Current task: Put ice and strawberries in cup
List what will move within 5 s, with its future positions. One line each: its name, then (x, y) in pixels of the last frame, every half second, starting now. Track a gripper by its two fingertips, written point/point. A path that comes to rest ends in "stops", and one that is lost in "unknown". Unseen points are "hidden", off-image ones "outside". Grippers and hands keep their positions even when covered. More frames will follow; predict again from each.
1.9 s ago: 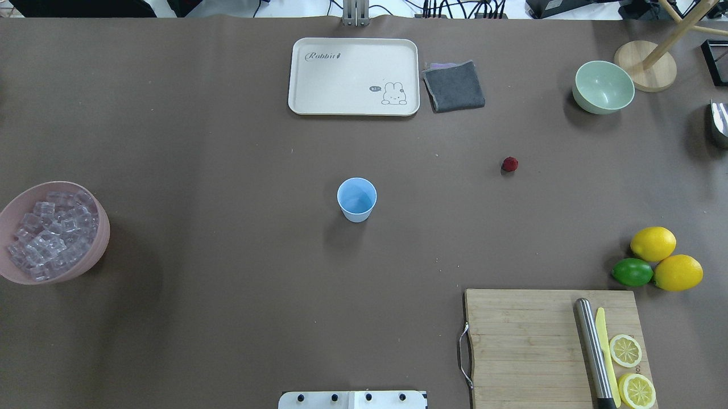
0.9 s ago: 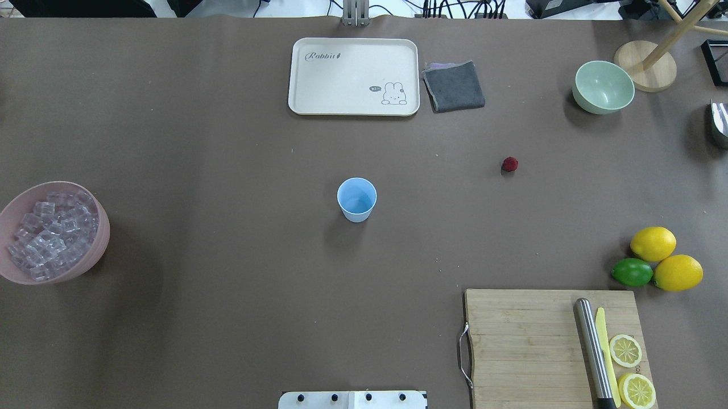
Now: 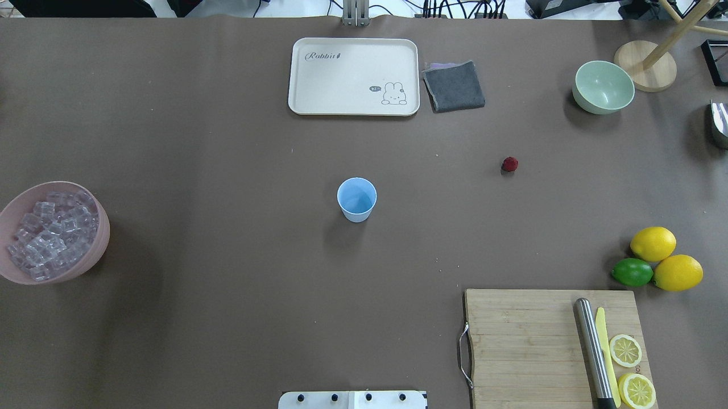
robot's left gripper: outside outside outside outside outside/(15, 191) (11, 222)/(55, 229) (22, 235)/(65, 245) (25, 237)/(65, 249) (32, 237)/(63, 248) (33, 238)/(63, 248) (42, 241)/(57, 246)

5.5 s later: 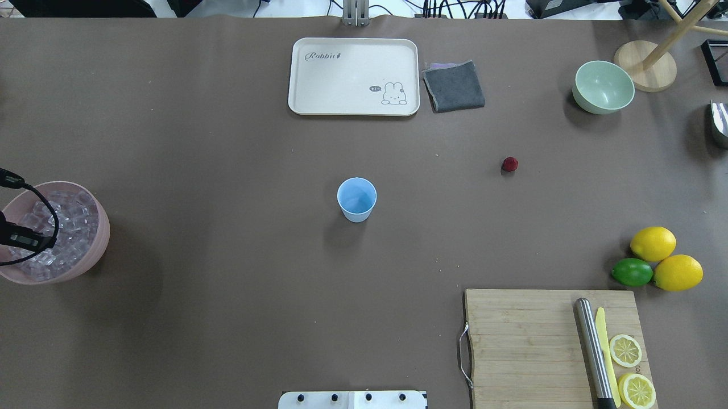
clear ice cube: (49, 244) (49, 237) (60, 208) (117, 173) (217, 162) (294, 176) (338, 180) (354, 185) stops
robot's left gripper: (44, 240)/(55, 244) (44, 235)/(55, 238) (45, 205)/(55, 209) (102, 160)/(113, 160) (216, 159)/(226, 156) (298, 176)/(310, 171) (328, 180)/(339, 175) (343, 186)/(355, 181) stops

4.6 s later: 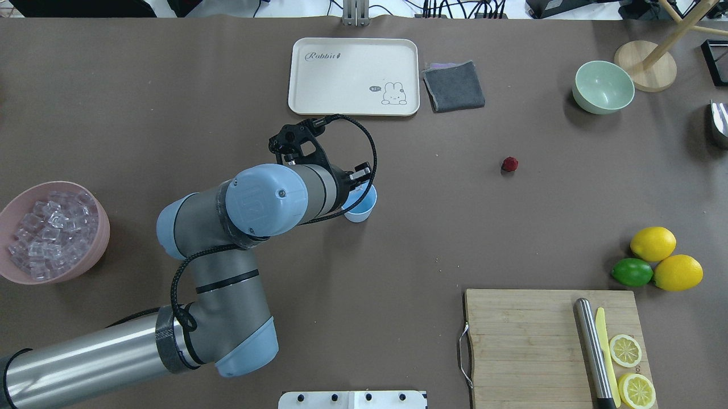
clear ice cube: (359, 184) (359, 187) (358, 199) (357, 204) stops
robot's left gripper: (348, 185)/(360, 179) (347, 184)/(358, 178) (345, 185)/(360, 178) (316, 190)/(357, 177) (225, 178)/(273, 178) (111, 158)/(160, 167) (10, 167)/(59, 186) outside/(37, 203) (19, 213)/(60, 227) (20, 231)/(61, 243) (24, 236)/(65, 249)

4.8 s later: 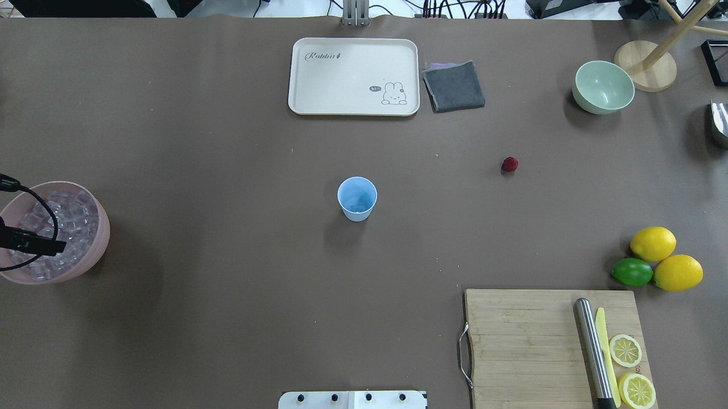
clear ice cube: (56, 257) (56, 257) (56, 257) (56, 257) (55, 254) (54, 245) (70, 220) (118, 181) (197, 152) (282, 162) (334, 169)
robot's left gripper: (23, 235)/(64, 248) (25, 237)/(66, 250) (31, 241)/(68, 253) (38, 245)/(67, 255) (45, 245)/(66, 252) (43, 238)/(64, 245) (57, 214)/(76, 220) (110, 179)/(129, 181) (196, 151)/(214, 148) (284, 162)/(304, 157) (328, 167)/(348, 161)

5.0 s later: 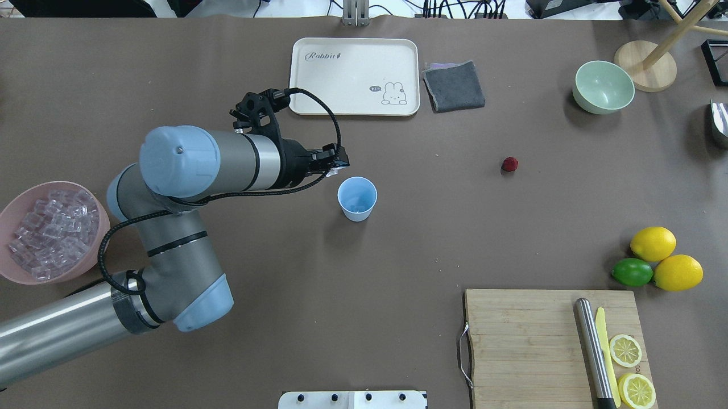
clear ice cube: (333, 168) (352, 174) (358, 183) (360, 192) (359, 199) stops
robot's left gripper: (326, 166)/(346, 160) (347, 171)/(367, 165) (357, 181)/(377, 176) (352, 185)/(372, 180) (338, 189)/(376, 180) (312, 186)/(352, 178) (170, 161)/(214, 169) outside/(31, 165) outside outside outside
robot's right gripper: outside outside outside outside outside outside outside outside (641, 119)/(685, 119) (526, 135)/(568, 131) (501, 155)/(541, 148)

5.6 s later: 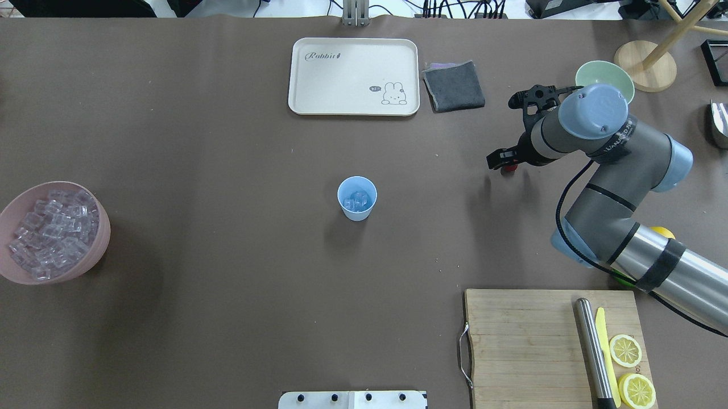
red strawberry: (510, 165) (510, 165) (510, 165) (499, 151) (452, 146) (376, 169) hidden hidden hidden hidden (359, 206)
robot's right gripper: (494, 164)/(530, 157) (488, 165)/(524, 161) (491, 167)/(522, 163) (492, 152)/(505, 151) (444, 143)/(458, 144) (368, 166)/(384, 168) (346, 190)/(362, 192) (341, 192)/(370, 195) (341, 186)/(386, 189) (391, 154)/(436, 154) (470, 128)/(514, 124)

